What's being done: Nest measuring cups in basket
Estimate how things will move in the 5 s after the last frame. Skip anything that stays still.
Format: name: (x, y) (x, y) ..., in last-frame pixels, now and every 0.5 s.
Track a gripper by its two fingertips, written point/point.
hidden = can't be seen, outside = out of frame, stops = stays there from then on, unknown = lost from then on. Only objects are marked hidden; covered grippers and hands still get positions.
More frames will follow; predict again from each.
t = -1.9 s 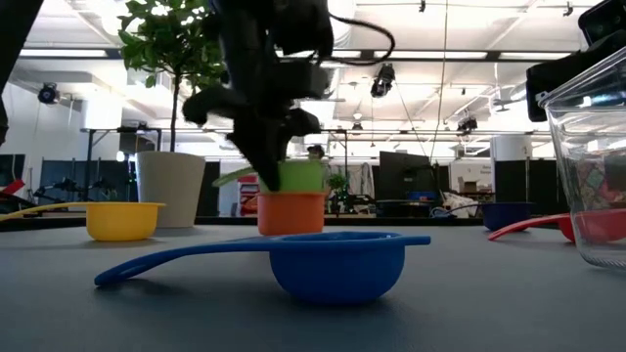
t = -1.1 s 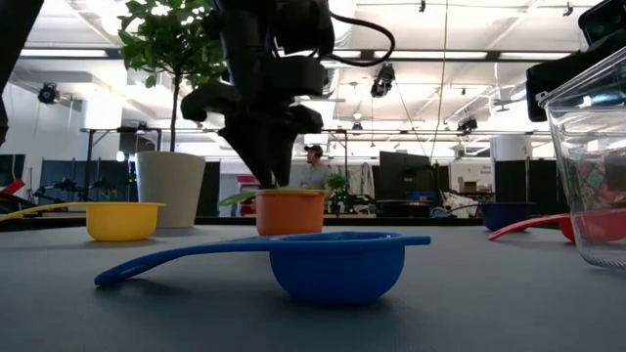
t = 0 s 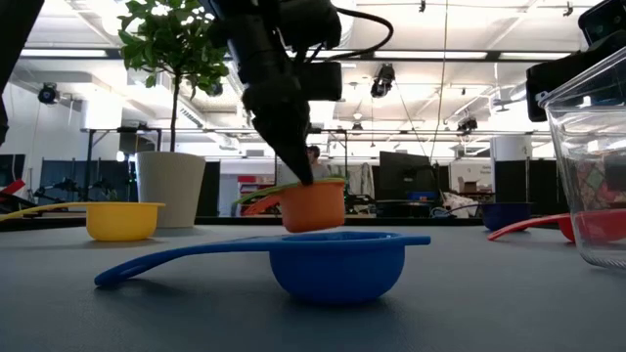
robot's left gripper: (310, 183)/(310, 183) (310, 181)/(309, 180) (336, 139)/(334, 135) (321, 116)/(320, 113) (293, 20)/(293, 14) (300, 31)/(300, 26) (298, 56)/(298, 51) (280, 43)/(280, 37) (280, 43)/(280, 37) (279, 47)/(278, 41) (280, 57)/(279, 51)
robot's right gripper: (534, 95)/(534, 95) (534, 94)/(534, 94) (534, 94)/(534, 94) (534, 95)/(534, 95) (534, 95)/(534, 95) (530, 83)/(529, 83) (513, 16)/(513, 16) (493, 45)/(493, 45) (483, 98)/(483, 98) (486, 150)/(487, 149) (492, 182)/(498, 176)

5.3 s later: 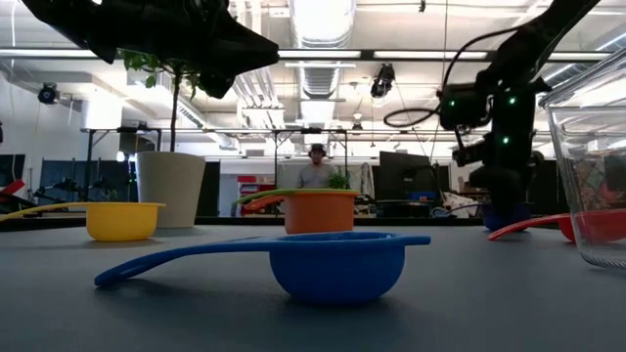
dark purple measuring cup: (501, 215) (500, 201) (431, 148) (397, 150) (372, 164) (367, 156) (362, 148) (356, 150) (349, 152) (369, 190) (379, 208)
robot's left gripper: (280, 58)/(279, 52) (280, 59)/(280, 52) (299, 78)/(300, 73) (325, 100)/(329, 95) (331, 131)/(336, 133) (329, 136)/(334, 139) (331, 139)/(333, 139) (329, 142)/(330, 143) (321, 153)/(321, 153) (299, 139)/(299, 139) (284, 124)/(284, 124)
robot's right gripper: (499, 198)/(505, 191) (490, 189)/(490, 189) (421, 139)/(421, 139) (397, 160)/(397, 160) (376, 165)/(376, 165) (368, 152)/(368, 152) (369, 153)/(369, 153) (369, 152)/(369, 152) (371, 144)/(371, 144) (373, 113)/(374, 116) (378, 123)/(378, 124)

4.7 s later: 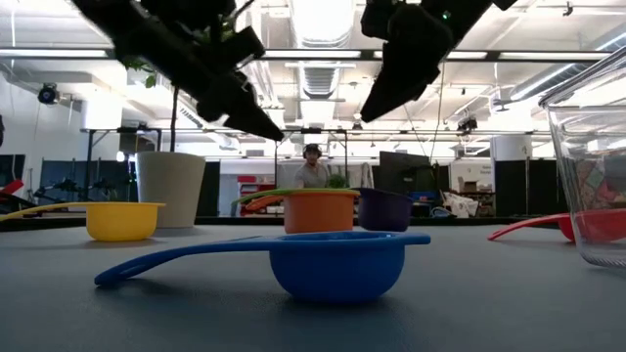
robot's left gripper: (284, 138)/(284, 138) (298, 115)/(298, 114) (336, 124)/(343, 117) (338, 125)/(349, 115) (340, 114)/(353, 102) (337, 116)/(352, 104) (357, 147)/(377, 140) (350, 163)/(371, 159) (354, 162)/(374, 157) (355, 161)/(386, 153) (358, 185)/(389, 183)
robot's right gripper: (376, 117)/(376, 119) (377, 119)/(377, 120) (402, 91)/(402, 96) (419, 83)/(416, 90) (424, 90)/(421, 97) (423, 89)/(420, 95) (427, 98)/(424, 103) (432, 94)/(428, 99) stops

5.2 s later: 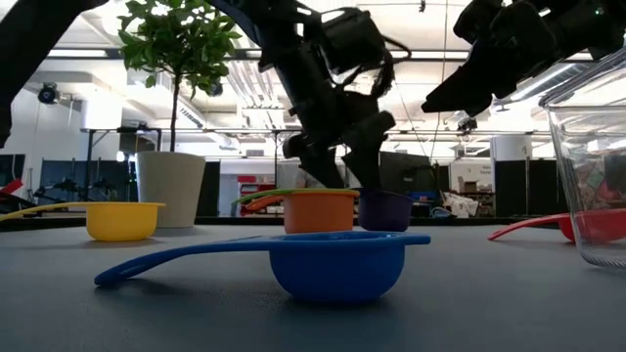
dark purple measuring cup: (379, 208) (379, 209) (386, 208) (364, 189) (342, 170) (324, 151) (320, 140) (312, 158) (312, 175) (313, 191) (313, 201)
robot's left gripper: (346, 196)/(377, 195) (348, 203)/(374, 203) (355, 202)/(365, 203) (361, 187)/(370, 188) (315, 156)/(318, 156) (281, 152)/(281, 152) (279, 130)/(279, 130) (270, 142)/(270, 142) (271, 160)/(269, 172) (254, 142)/(256, 154) (125, 163)/(129, 160)

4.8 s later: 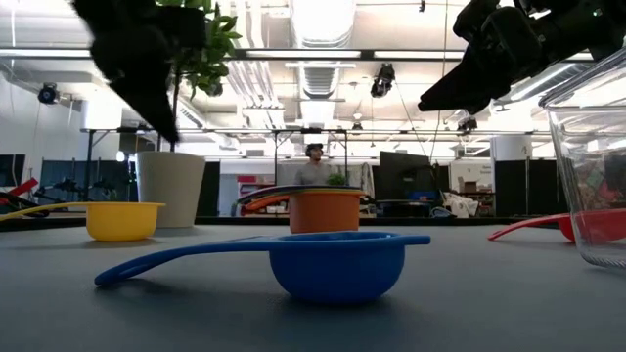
yellow measuring cup: (110, 219) (110, 219) (108, 218) (105, 216) (112, 218) (119, 219) (141, 212) (223, 173) (304, 134) (309, 177) (313, 196)
robot's left gripper: (179, 140)/(179, 142) (97, 191)/(110, 182) (89, 209)/(111, 202) (103, 212)/(108, 212) (170, 125)/(170, 125) (129, 185)/(131, 184) (129, 218)/(130, 218) (219, 130)/(219, 130) (300, 133)/(300, 133) (305, 181)/(305, 181) (292, 179)/(303, 175)
robot's right gripper: (428, 97)/(426, 101) (426, 94)/(424, 98) (424, 90)/(423, 95) (424, 89)/(422, 94) (424, 90)/(422, 95) (425, 93)/(423, 97) (424, 92)/(422, 96) (424, 91)/(422, 95) (422, 87)/(421, 92) stops

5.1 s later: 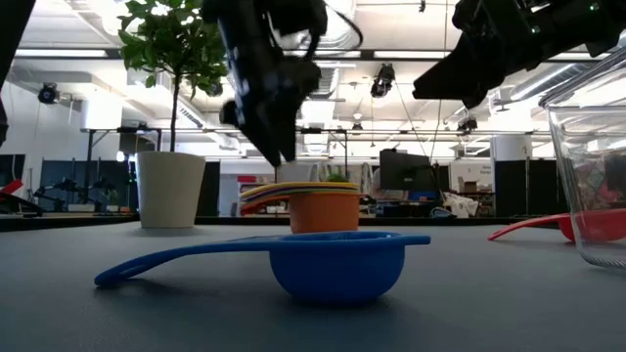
teal measuring cup: hidden hidden hidden hidden hidden hidden (249, 136) (284, 153) (312, 171) (315, 193) (315, 193)
robot's left gripper: (280, 168)/(292, 163) (171, 121)/(166, 119) outside outside outside (122, 153)/(122, 153) (257, 155)/(257, 155) (303, 162)/(303, 162) (306, 178)/(307, 178) (297, 182)/(312, 178) (311, 152)/(325, 147)

